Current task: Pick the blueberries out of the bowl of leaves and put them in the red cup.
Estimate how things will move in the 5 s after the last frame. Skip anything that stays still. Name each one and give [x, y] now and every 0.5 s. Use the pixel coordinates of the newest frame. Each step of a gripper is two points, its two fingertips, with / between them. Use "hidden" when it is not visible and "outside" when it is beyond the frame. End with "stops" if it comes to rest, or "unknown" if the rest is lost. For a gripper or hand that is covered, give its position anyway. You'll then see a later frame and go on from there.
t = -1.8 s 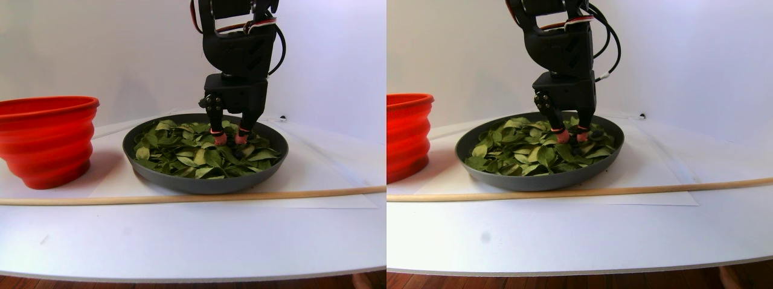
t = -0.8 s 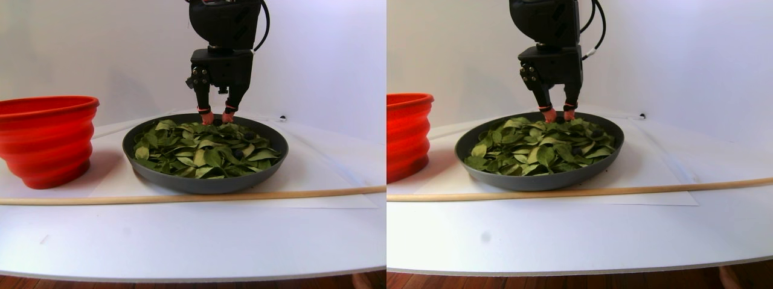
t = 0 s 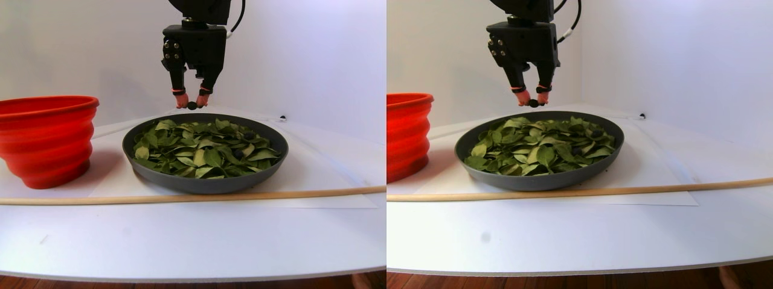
dark blueberry: [192, 105] [169, 95] [146, 86] [118, 79] [88, 75] [63, 75] hidden hidden hidden hidden hidden
black gripper with pink fingertips: [184, 106]/[201, 105] [160, 96]/[178, 96] [137, 86]/[155, 87] [109, 78]/[128, 81] [77, 72]/[99, 78] [52, 72]/[75, 79] [55, 73]/[86, 81] [91, 73]/[118, 79] [116, 76]/[141, 81] [144, 79]/[169, 82] [168, 85]/[193, 85]

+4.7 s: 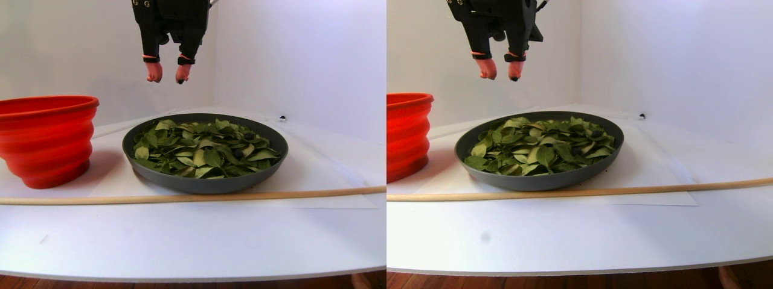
black gripper with pink fingertips: [156, 81]/[180, 82] [176, 87]/[201, 87] [196, 94]/[222, 92] [216, 100]/[243, 96] [222, 115]/[248, 112] [227, 131]/[254, 128] [230, 143]/[256, 140] [227, 147]/[252, 147] stops

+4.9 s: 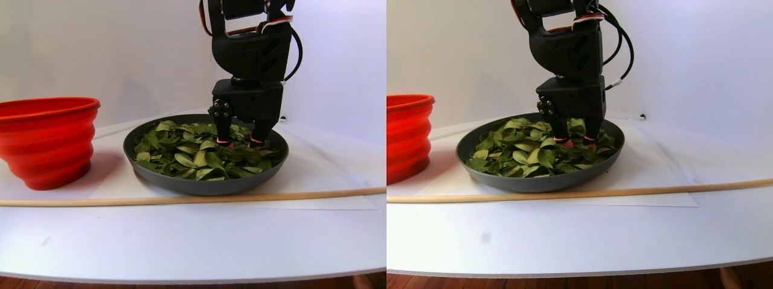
dark blueberry: hidden hidden hidden hidden [242, 149] [241, 145] [232, 134] [211, 120] [184, 106] [155, 92] [125, 83]
black gripper with pink fingertips: [225, 148]/[254, 149] [225, 148]/[253, 149] [225, 148]/[252, 149] [228, 149]/[252, 151] [231, 150]/[251, 151] [231, 145]/[250, 144] [222, 135]/[241, 133] [202, 121]/[220, 119] [175, 106]/[194, 105] [145, 92]/[165, 93] [115, 82]/[135, 85]

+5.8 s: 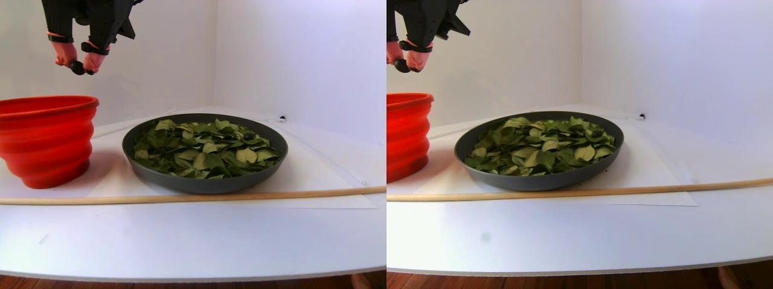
dark blueberry: [77, 67] [55, 78] [54, 92] hidden hidden hidden hidden hidden hidden hidden hidden
black gripper with pink fingertips: [66, 65]/[88, 71] [43, 71]/[66, 78] [47, 80]/[74, 88] [71, 83]/[101, 90] [106, 85]/[133, 90] [138, 87]/[164, 89] [170, 88]/[194, 87] [193, 95]/[216, 93] [212, 103]/[235, 100] [227, 111]/[248, 108] [235, 119]/[256, 116]

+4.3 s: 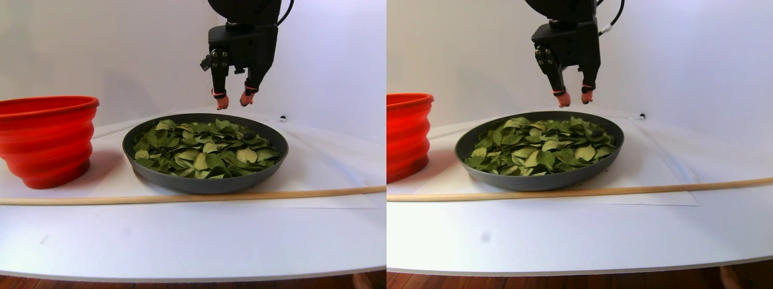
dark blueberry: hidden hidden hidden hidden [251, 135] [251, 135] [251, 135] [251, 135] [249, 134] [243, 127] [231, 120]
small green leaf: hidden hidden hidden hidden [260, 138] [260, 138] [260, 138] [260, 138] [257, 136] [253, 130] [241, 123]
black gripper with pink fingertips: [222, 108]/[244, 105] [234, 116]/[255, 113] [237, 123]/[257, 121] [240, 130]/[259, 129] [241, 135]/[262, 134] [239, 135]/[263, 134] [239, 135]/[263, 134] [239, 135]/[262, 135] [238, 135]/[258, 134] [234, 129]/[252, 127] [222, 122]/[239, 120]

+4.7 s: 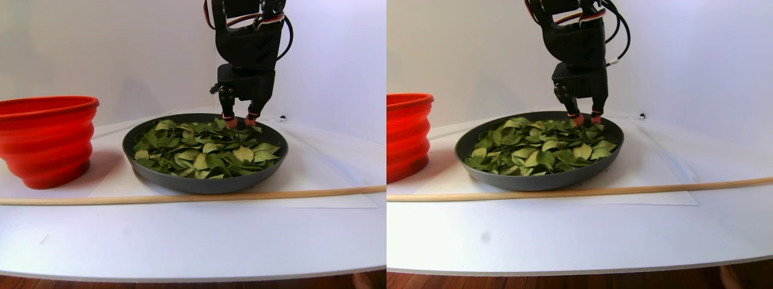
dark blueberry: [240, 124] [224, 117] [208, 110] [192, 101] [172, 91] [148, 80] [120, 71] [88, 65] [65, 66] [52, 70] hidden
small green leaf: [251, 128] [235, 120] [218, 113] [201, 103] [181, 93] [158, 82] [131, 73] [99, 69] [77, 70] [63, 75] hidden
black gripper with pink fingertips: [232, 126]/[249, 124] [216, 119]/[233, 117] [200, 111]/[217, 109] [183, 102]/[201, 100] [163, 91]/[181, 91] [138, 79]/[158, 80] [110, 69]/[131, 71] [77, 63]/[100, 67] [54, 63]/[78, 69] [41, 67]/[65, 74] [37, 68]/[69, 79]

